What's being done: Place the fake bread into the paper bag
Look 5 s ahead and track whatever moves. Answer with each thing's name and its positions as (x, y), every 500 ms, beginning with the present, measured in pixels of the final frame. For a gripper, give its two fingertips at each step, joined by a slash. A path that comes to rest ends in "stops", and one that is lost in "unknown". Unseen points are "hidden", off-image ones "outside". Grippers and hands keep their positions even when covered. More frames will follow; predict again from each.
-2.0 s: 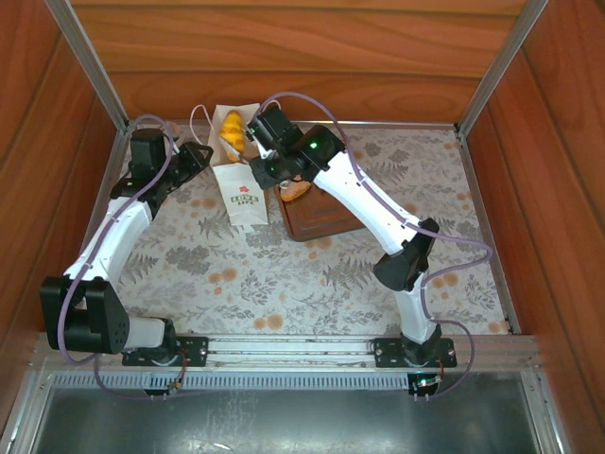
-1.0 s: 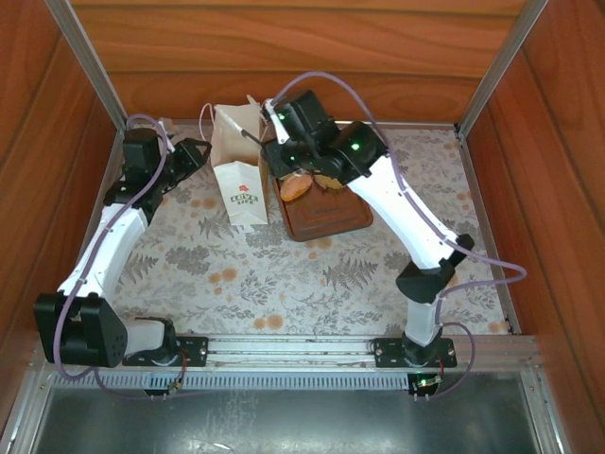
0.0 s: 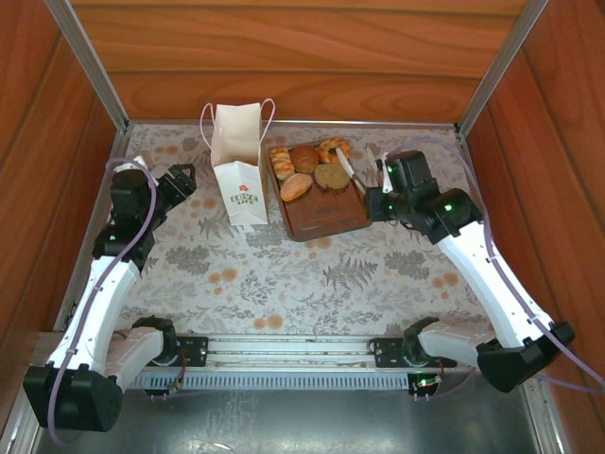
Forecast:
oval sugared bread: (296, 187) (296, 187) (296, 187) (295, 187) (292, 185) (292, 180) (283, 155) (268, 119) (252, 83) (248, 109) (243, 134)
white-tipped tongs: (366, 180) (351, 186) (335, 192) (323, 196) (320, 195) (321, 194) (313, 178) (299, 153) (285, 128) (275, 142) (264, 157)
robot's left gripper: (171, 180)/(192, 166) (173, 184)/(193, 169) (171, 185)/(192, 169) (170, 187)/(191, 171) (170, 188)/(191, 172) (171, 188)/(192, 172) (176, 166)/(196, 152) (188, 146)/(207, 133) (201, 149)/(214, 140) (203, 154)/(213, 146) (202, 155)/(212, 148)
robot's right gripper: (365, 200)/(383, 199) (353, 213)/(366, 201) (345, 211)/(349, 195) (337, 198)/(339, 181) (333, 196)/(335, 181) (334, 195)/(335, 184) (354, 194)/(359, 183) (360, 173)/(371, 165) (296, 152)/(307, 145) (270, 165)/(280, 159) (281, 171)/(292, 162)

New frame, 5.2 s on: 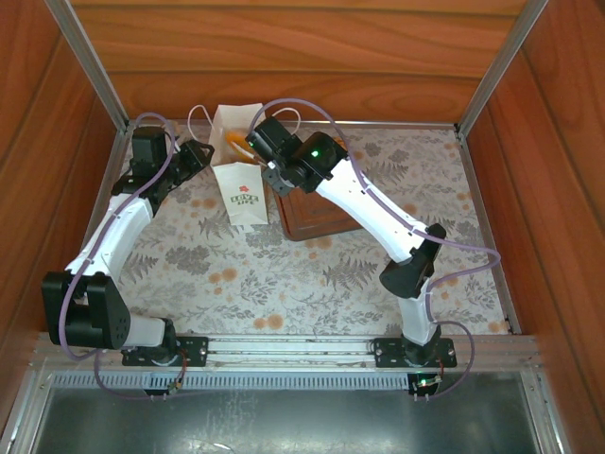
bread slice: hidden hidden (330, 176) (330, 176) (330, 176) (330, 176) (330, 176) (330, 176) (330, 176) (327, 176) (329, 161)
white-tipped tongs: (260, 163) (267, 152) (274, 141) (311, 151) (369, 174) (363, 179) (358, 184) (354, 188) (354, 188) (354, 189) (361, 182)
robot's left gripper: (202, 155)/(212, 148) (203, 155)/(212, 148) (203, 155)/(215, 146) (186, 151)/(204, 139) (174, 169)/(194, 155) (179, 192)/(199, 178) (181, 194)/(201, 180) (182, 195)/(202, 181) (182, 195)/(202, 181) (181, 195)/(202, 181) (177, 188)/(198, 175)
robot's right gripper: (281, 173)/(294, 162) (279, 174)/(293, 162) (280, 160)/(296, 150) (321, 161)/(339, 154) (365, 195)/(381, 196) (363, 199)/(376, 203) (354, 199)/(365, 203) (350, 197)/(361, 201) (350, 197)/(359, 201) (352, 199)/(358, 202) (358, 193)/(365, 195)

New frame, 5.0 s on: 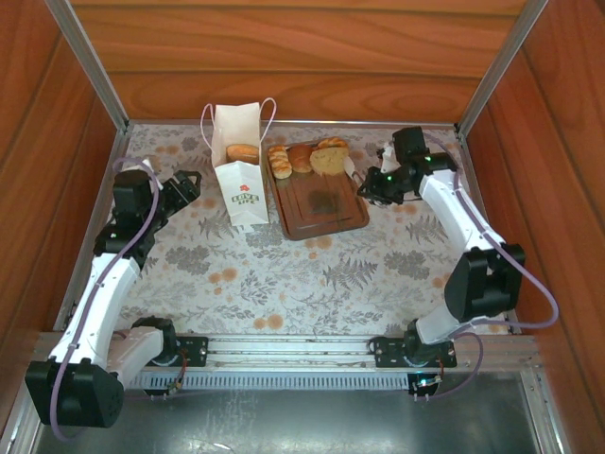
bread slice: (329, 161) (334, 143) (287, 115) (248, 96) (239, 113) (234, 130) (235, 141) hidden hidden hidden hidden
white-tipped tongs: (361, 182) (372, 173) (335, 149) (303, 132) (290, 139) (281, 147) (279, 151) (274, 146) (302, 123) (344, 154) (350, 159)
robot's left gripper: (177, 188)/(198, 174) (174, 166)/(195, 152) (186, 148)/(203, 136) (197, 141)/(206, 134) (199, 138)/(200, 138) (196, 140)/(197, 139) (195, 140)/(197, 139) (193, 143)/(202, 136) (179, 156)/(196, 144) (170, 178)/(191, 163) (172, 187)/(196, 169)
robot's right gripper: (358, 193)/(365, 195) (367, 188)/(374, 190) (353, 165)/(360, 166) (300, 148)/(308, 147) (287, 156)/(295, 154) (288, 164)/(295, 160) (291, 167)/(298, 162) (286, 161)/(297, 153) (312, 148)/(326, 141) (365, 180)/(377, 180) (354, 171)/(366, 170)

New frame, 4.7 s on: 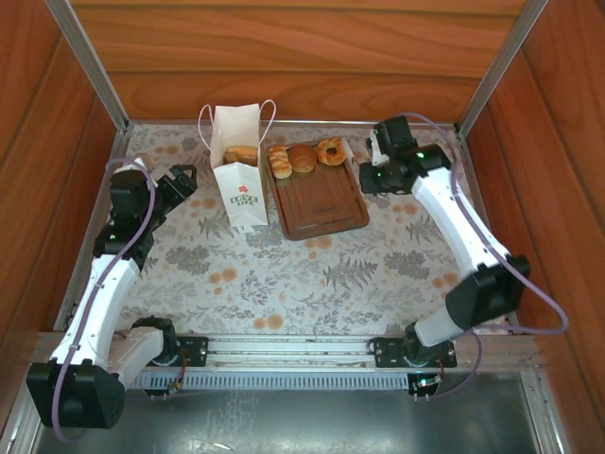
ring-shaped bread: (332, 151) (332, 151) (332, 151) (332, 151) (331, 151) (337, 142) (348, 127) (342, 108) (278, 81) (254, 104) (237, 124)
white-tipped tongs: (361, 166) (348, 158) (346, 160) (347, 162) (348, 162) (358, 157) (373, 152) (372, 145) (318, 122) (293, 136) (274, 147)
robot's left gripper: (171, 184)/(193, 167) (176, 189)/(199, 171) (179, 190)/(203, 172) (180, 189)/(203, 171) (180, 188)/(204, 171) (179, 188)/(203, 171) (173, 158)/(197, 142) (185, 142)/(205, 126) (193, 131)/(202, 122) (199, 131)/(200, 130) (192, 132)/(192, 131)
robot's right gripper: (362, 182)/(375, 182) (351, 166)/(363, 164) (350, 169)/(362, 167) (350, 171)/(361, 169) (350, 175)/(359, 173) (358, 170)/(366, 168) (380, 172)/(389, 171) (378, 171)/(388, 171) (314, 145)/(323, 142) (274, 151)/(283, 149) (280, 164)/(288, 161)

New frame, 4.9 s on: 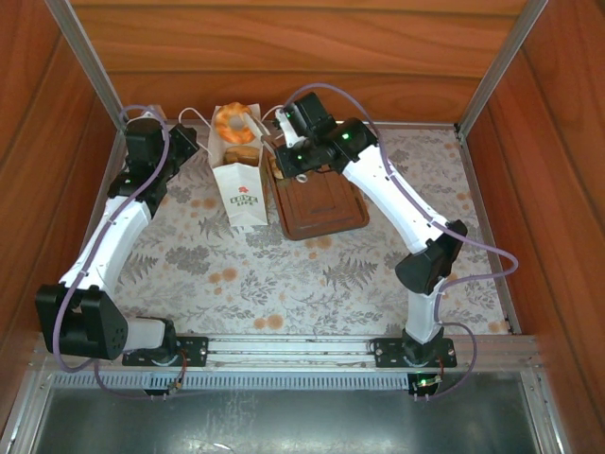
ring-shaped bread: (235, 123) (243, 131) (244, 153) stops
white-tipped tongs: (272, 147) (280, 149) (271, 146) (302, 102) (318, 137) (334, 171) (337, 183) (332, 180) (326, 177) (324, 176) (321, 172)
robot's left gripper: (193, 131)/(193, 130) (191, 133)/(192, 133) (192, 135)/(199, 130) (178, 139)/(200, 125) (170, 166)/(197, 149) (168, 175)/(194, 158) stops
robot's right gripper: (278, 164)/(287, 162) (287, 166)/(296, 162) (280, 161)/(294, 154) (307, 127)/(323, 120) (361, 169)/(375, 169) (345, 192)/(357, 190) (341, 196)/(352, 190) (336, 195)/(347, 187) (334, 191)/(345, 183) (329, 189)/(340, 181) (338, 191)/(347, 185)

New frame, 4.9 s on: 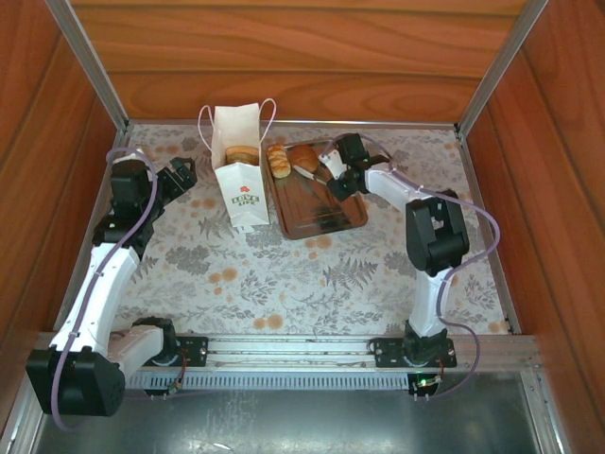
round brown bun: (303, 159) (283, 128) (262, 97) (242, 111) hidden hidden hidden hidden hidden hidden hidden
striped bread roll: (278, 161) (278, 161) (278, 161) hidden hidden hidden hidden (278, 161) (278, 161) (278, 160) (292, 133)
white-tipped tongs: (324, 176) (310, 158) (296, 140) (271, 147) (257, 158) (281, 165) (321, 174) (333, 184) (300, 170) (292, 177) (310, 161)
robot's left gripper: (165, 179)/(192, 161) (163, 161)/(188, 144) (188, 137)/(204, 122) (193, 130)/(199, 125) (191, 133)/(195, 129) (188, 137)/(198, 128) (172, 165)/(189, 151) (163, 196)/(181, 177) (162, 196)/(180, 176) (162, 197)/(180, 177) (161, 190)/(180, 171)
robot's right gripper: (334, 190)/(343, 183) (354, 185)/(365, 180) (332, 156)/(344, 150) (275, 161)/(284, 155) (275, 177)/(289, 167) (276, 164)/(292, 153) (354, 168)/(371, 165) (333, 201)/(347, 199) (304, 185)/(318, 182) (297, 192)/(309, 189) (310, 197)/(318, 194)

